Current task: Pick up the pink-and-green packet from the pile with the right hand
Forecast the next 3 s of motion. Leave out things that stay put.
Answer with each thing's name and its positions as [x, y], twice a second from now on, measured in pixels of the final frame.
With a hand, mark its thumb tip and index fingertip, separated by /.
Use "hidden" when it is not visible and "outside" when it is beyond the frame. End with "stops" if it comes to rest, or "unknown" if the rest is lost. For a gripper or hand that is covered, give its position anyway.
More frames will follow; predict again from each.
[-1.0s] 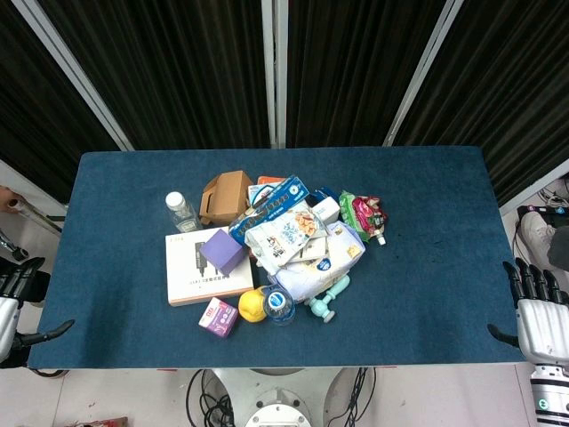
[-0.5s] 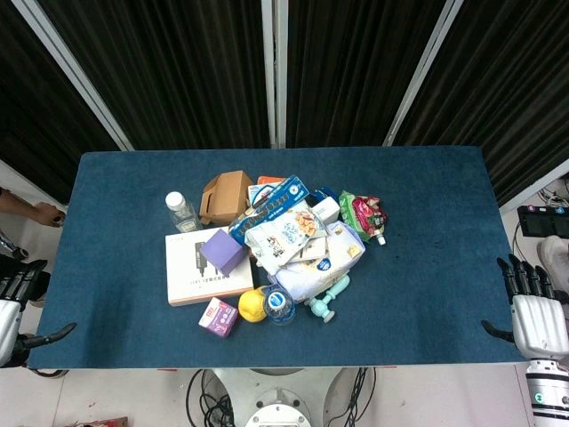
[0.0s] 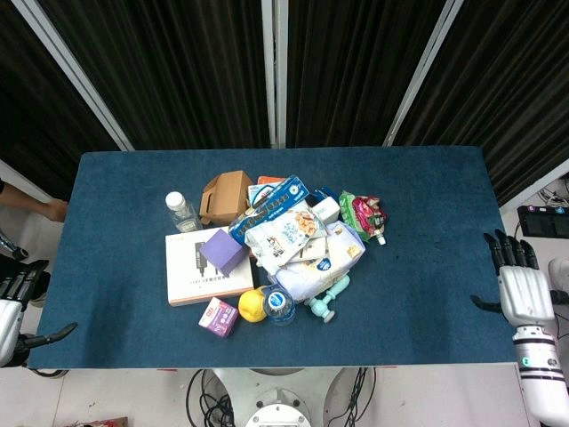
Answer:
pink-and-green spouted packet: [371, 216] [371, 216] [371, 216] [369, 216] [371, 216] [381, 214] [353, 200]
left robot hand: [77, 324]/[48, 262] [74, 325]/[44, 263] [71, 326]/[41, 264] [68, 326]/[38, 264] [68, 326]/[38, 264] [68, 326]/[38, 265] [63, 327]/[30, 268]
right robot hand: [471, 297]/[485, 234] [417, 247]/[418, 189] [380, 241]/[375, 185] [373, 238]/[368, 193] [377, 234]/[370, 200] [389, 230]/[383, 200] [368, 222]/[357, 185]
human hand: [69, 206]/[66, 220] [76, 192]/[77, 204] [72, 192]/[72, 205] outside outside outside [29, 222]/[25, 232]

